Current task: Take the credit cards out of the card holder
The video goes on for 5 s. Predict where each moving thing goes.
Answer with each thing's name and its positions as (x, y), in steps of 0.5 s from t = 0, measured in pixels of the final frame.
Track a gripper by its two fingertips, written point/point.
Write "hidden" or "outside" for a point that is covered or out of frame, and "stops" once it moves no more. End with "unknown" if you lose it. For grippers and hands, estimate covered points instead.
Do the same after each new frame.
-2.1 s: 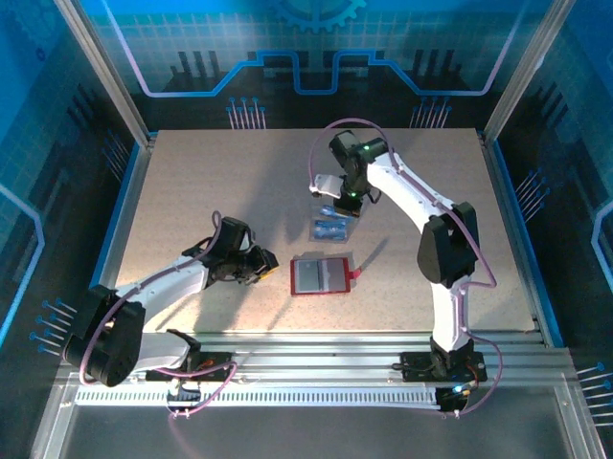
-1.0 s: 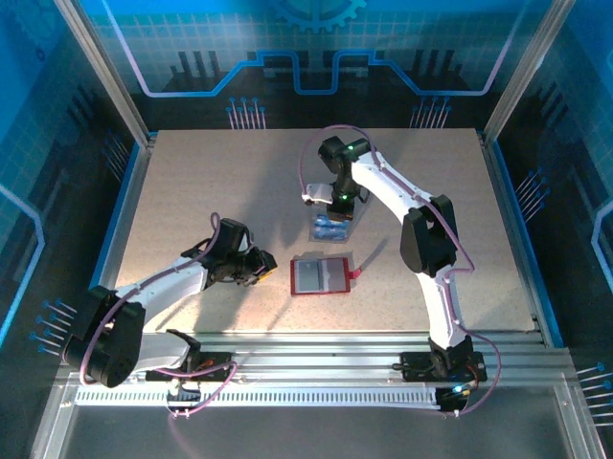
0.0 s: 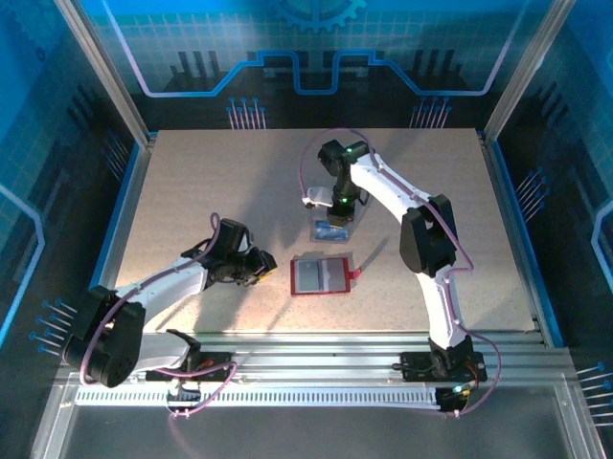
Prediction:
robot's left gripper: (270, 267)/(275, 263) (274, 266)/(280, 262) (289, 267)/(294, 263) (295, 268)/(298, 267) (294, 272)/(295, 271) stops
robot's right gripper: (344, 222)/(344, 218) (340, 225)/(340, 220) (329, 245)/(331, 241) (325, 256)/(327, 255) (316, 257)/(320, 257) (314, 264)/(318, 264) (312, 266)/(318, 266) (310, 270)/(319, 270) (311, 273)/(322, 273) (312, 274)/(325, 273) (316, 274)/(328, 274)

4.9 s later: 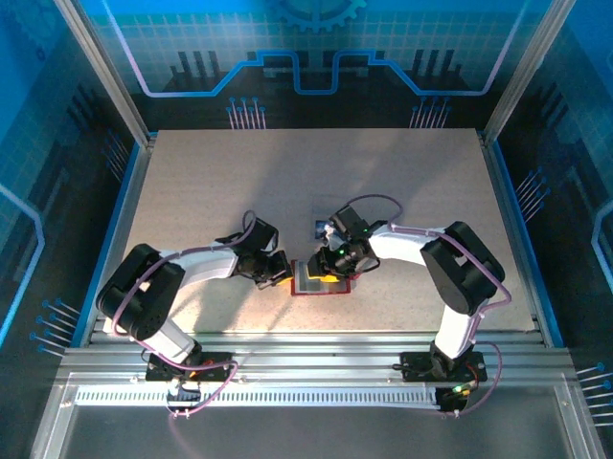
robot's left gripper: (290, 274)/(291, 273) (294, 264)/(299, 261) (301, 270)/(307, 266) (305, 269)/(310, 266) (306, 270)/(311, 267) (308, 270)/(313, 266) (308, 270)/(314, 266) (314, 261)/(321, 257) (330, 263)/(339, 258) (340, 268)/(352, 263) (341, 270)/(354, 264)
robot's right gripper: (315, 274)/(327, 274) (316, 273)/(327, 274) (317, 273)/(328, 275) (318, 274)/(328, 275) (318, 273)/(328, 275) (319, 270)/(329, 272) (324, 264)/(334, 266) (338, 258)/(348, 260) (355, 252)/(366, 254) (358, 255)/(369, 257) (358, 256)/(369, 258)

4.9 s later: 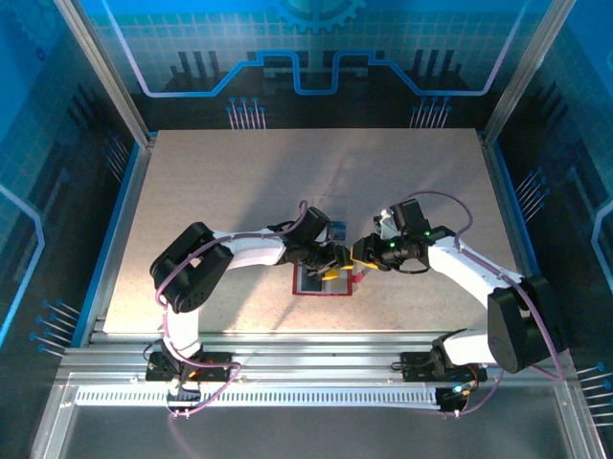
robot's left gripper: (341, 270)/(354, 264) (339, 268)/(352, 262) (322, 263)/(335, 256) (308, 264)/(317, 258) (308, 266)/(312, 263) (306, 269)/(308, 268) stops
robot's right gripper: (358, 255)/(369, 258) (356, 255)/(367, 257) (352, 255)/(363, 257) (337, 258)/(347, 259) (327, 264)/(335, 265) (322, 269)/(330, 270) stops

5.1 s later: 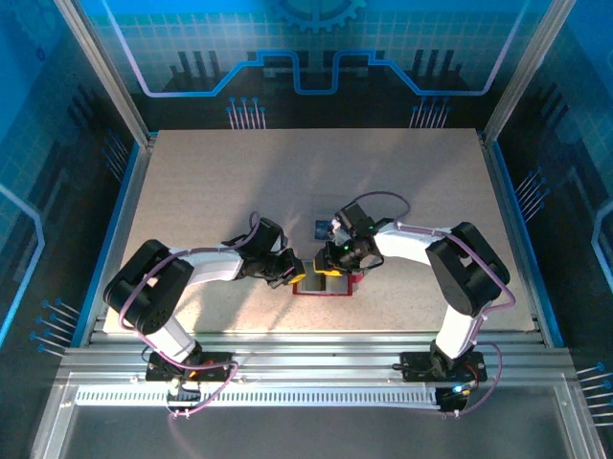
robot's right gripper: (322, 267)/(331, 268) (319, 265)/(328, 265) (321, 270)/(330, 271) (323, 270)/(331, 270) (325, 268)/(333, 269) (330, 273)/(338, 274) (330, 272)/(336, 273) (331, 273)/(335, 274) (332, 273)/(333, 273) (337, 271)/(338, 271) (346, 271)/(347, 271)

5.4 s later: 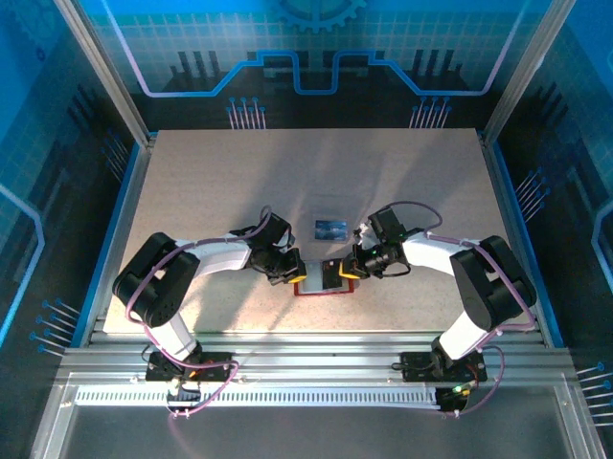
black credit card: (331, 273) (331, 273) (330, 273) (329, 273) (328, 276) (330, 276) (331, 258) (332, 235) (334, 210) (334, 202) (333, 208)
robot's left gripper: (304, 273)/(306, 273) (304, 273)/(306, 273) (301, 273)/(306, 271) (301, 270)/(305, 268) (300, 270)/(305, 268) (301, 269)/(305, 267) (297, 260)/(302, 258) (287, 259)/(292, 257) (281, 259)/(286, 257) (277, 260)/(282, 257) (276, 259)/(281, 256)
robot's right gripper: (348, 271)/(348, 271) (349, 271)/(350, 271) (343, 269)/(347, 270) (342, 268)/(343, 269) (343, 271)/(344, 271) (343, 272)/(344, 272) (343, 261)/(344, 261) (346, 231)/(346, 231) (349, 205)/(349, 205) (347, 196)/(347, 195) (346, 202)/(346, 202)

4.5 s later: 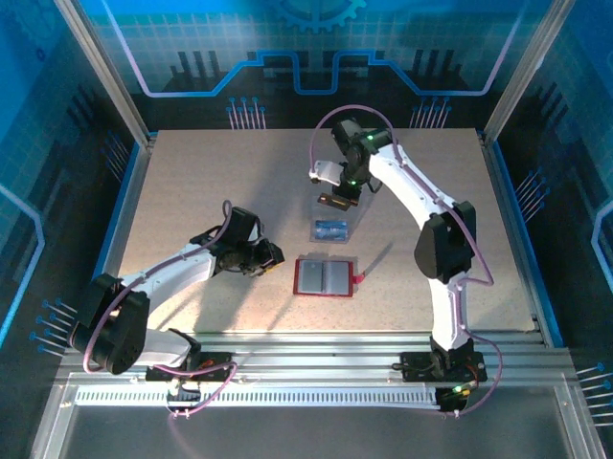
black credit card: (334, 202) (333, 208) (333, 216) stops
robot's left gripper: (277, 260)/(282, 257) (276, 259)/(281, 256) (272, 261)/(277, 258) (272, 261)/(277, 258) (275, 261)/(280, 258) (286, 265)/(291, 262) (297, 267)/(300, 266) stops
robot's right gripper: (347, 196)/(347, 195) (346, 202)/(346, 202) (343, 214)/(343, 213) (341, 213)/(341, 207) (343, 206)/(344, 197) (336, 225)/(341, 216) (332, 245)/(339, 241) (330, 253)/(337, 251) (322, 262)/(329, 262) (316, 268)/(322, 267) (315, 269)/(321, 269)

